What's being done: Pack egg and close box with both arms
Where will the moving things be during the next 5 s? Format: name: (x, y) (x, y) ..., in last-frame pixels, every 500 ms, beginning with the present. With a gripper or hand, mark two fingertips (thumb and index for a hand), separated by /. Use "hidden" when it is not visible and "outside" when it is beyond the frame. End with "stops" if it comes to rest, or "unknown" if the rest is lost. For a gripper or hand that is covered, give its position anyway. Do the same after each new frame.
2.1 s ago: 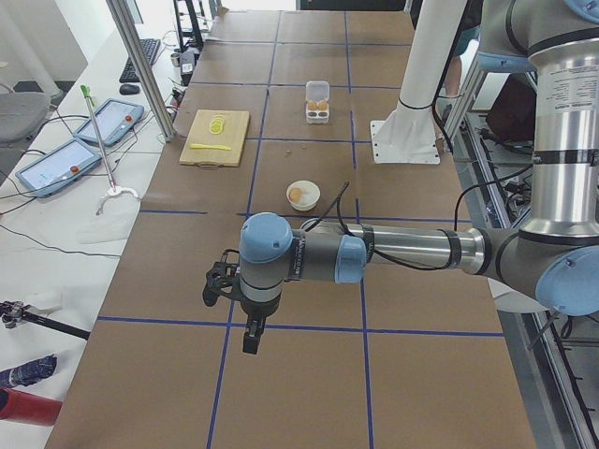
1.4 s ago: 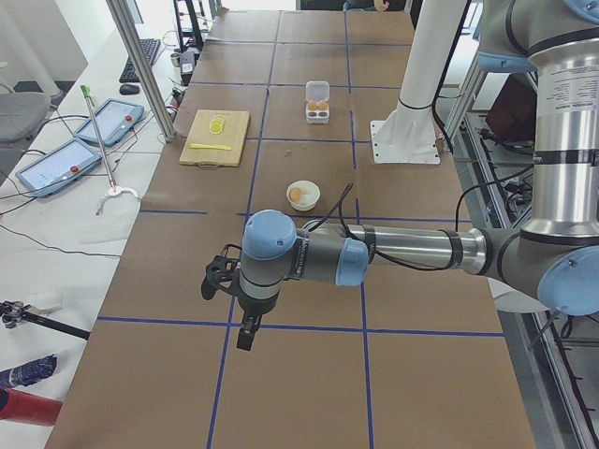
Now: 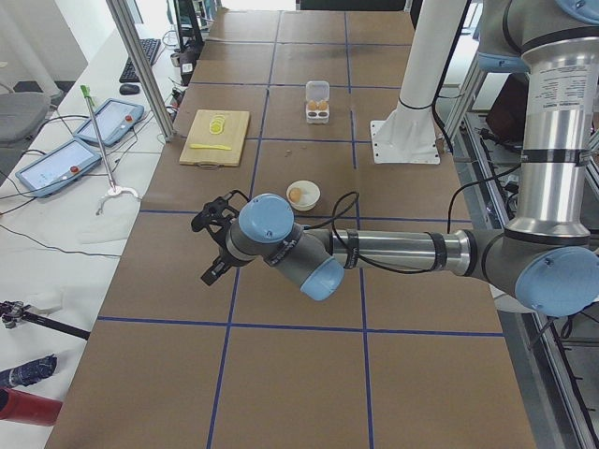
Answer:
hand on the left: outside outside (16, 32)/(14, 38) (78, 59)/(81, 63) (129, 81)/(137, 84) stops
hand on the right: outside outside outside outside (118, 36)/(125, 36) (133, 44)/(140, 43) (144, 50)/(152, 48) (144, 50)/(152, 48) (144, 50)/(152, 48) (143, 50)/(150, 48) (129, 57)/(136, 56)
robot's left gripper: (211, 274)/(237, 249) (235, 230)/(257, 208) (263, 204)/(276, 182) (285, 199)/(291, 179) (289, 195)/(293, 178) (290, 197)/(293, 182) (293, 199)/(297, 184) (298, 200)/(302, 185) stops

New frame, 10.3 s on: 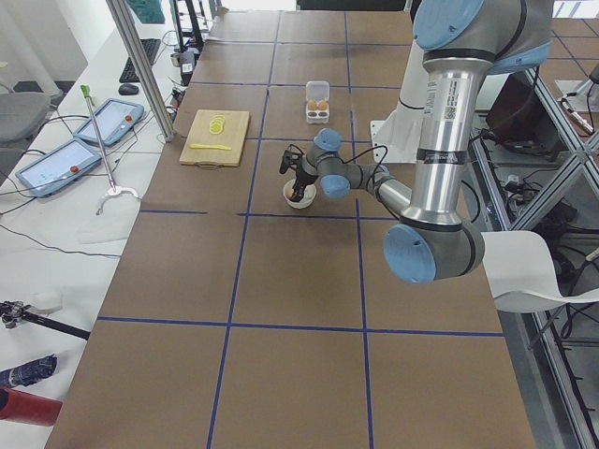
brown egg: (293, 194) (292, 194) (292, 193) (291, 187) (292, 177) (292, 144) (290, 111) (297, 106) (304, 102) (309, 105) (313, 108)
robot's left gripper: (292, 201)/(295, 189) (292, 201)/(295, 190) (292, 201)/(295, 190) (292, 197)/(294, 188) (293, 184)/(296, 174) (290, 156)/(294, 146) (288, 119)/(294, 109) (300, 100)/(309, 94) (305, 100)/(315, 97) (309, 102)/(318, 100) (313, 102)/(323, 100)

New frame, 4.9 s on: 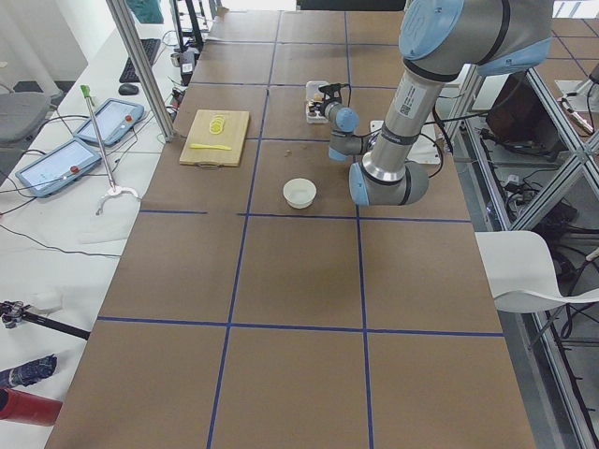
robot's left gripper: (312, 102)/(322, 100) (316, 102)/(326, 100) (317, 102)/(326, 100) (317, 102)/(326, 100) (317, 101)/(327, 100) (317, 101)/(328, 100) (317, 99)/(328, 97) (314, 88)/(325, 85) (299, 96)/(314, 91) (271, 117)/(289, 105) (229, 151)/(251, 143)

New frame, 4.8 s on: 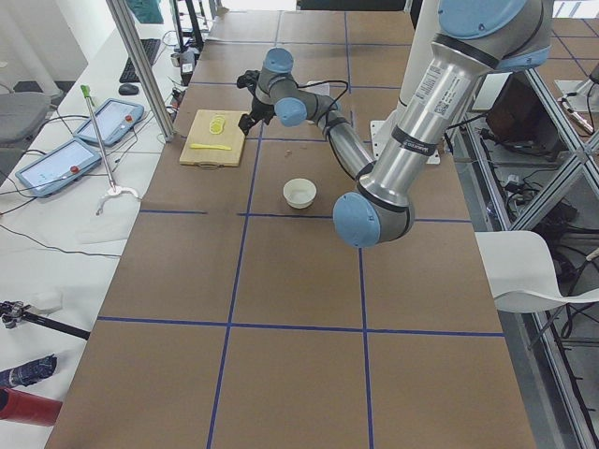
robot's left gripper: (247, 133)/(267, 124) (208, 183)/(232, 173) (195, 280)/(218, 260) (241, 347)/(254, 311) (250, 347)/(261, 311) (249, 346)/(261, 310) (249, 345)/(261, 309) (251, 347)/(262, 310) (258, 352)/(269, 315) (253, 341)/(267, 307) (256, 332)/(271, 299)
robot's right gripper: (299, 7)/(298, 0) (299, 7)/(298, 0) (299, 7)/(297, 1) (300, 16)/(298, 10) (310, 44)/(307, 37) (317, 76)/(315, 70) (319, 97)/(317, 92) (315, 93)/(314, 86) (305, 72)/(303, 63) (294, 36)/(289, 27) (304, 15)/(301, 7)

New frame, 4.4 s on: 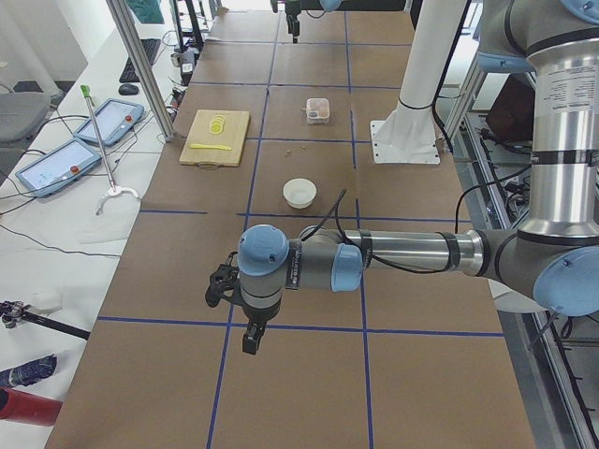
robot's left gripper: (254, 346)/(267, 311) (255, 332)/(270, 300) (258, 333)/(272, 301) (261, 337)/(274, 304) (265, 340)/(275, 306) (263, 339)/(274, 305) stops
robot's right gripper: (296, 45)/(292, 36) (300, 18)/(296, 10) (310, 9)/(308, 1) stops

